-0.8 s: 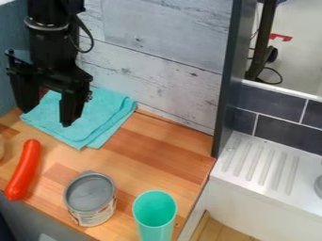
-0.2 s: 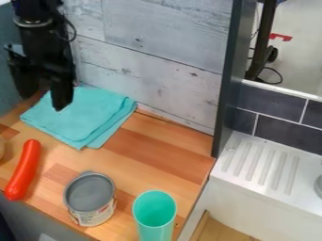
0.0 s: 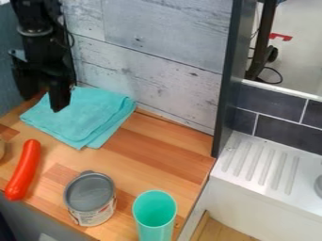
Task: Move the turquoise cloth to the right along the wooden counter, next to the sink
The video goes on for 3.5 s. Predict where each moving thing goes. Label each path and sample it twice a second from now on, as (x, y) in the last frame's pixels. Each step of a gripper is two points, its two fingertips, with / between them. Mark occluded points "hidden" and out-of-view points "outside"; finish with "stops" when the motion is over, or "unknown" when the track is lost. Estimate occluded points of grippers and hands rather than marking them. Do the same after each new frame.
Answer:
turquoise cloth: (81, 116) (81, 116) (82, 115) (94, 118) (119, 127) (145, 144) (151, 150) (152, 151)
black robot gripper: (28, 98)/(57, 110) (41, 99)/(67, 111) (51, 109)/(74, 120) (70, 117)/(91, 127) (98, 123)/(117, 135) (119, 140)/(139, 152) (122, 144)/(144, 156) (112, 110)/(139, 122)

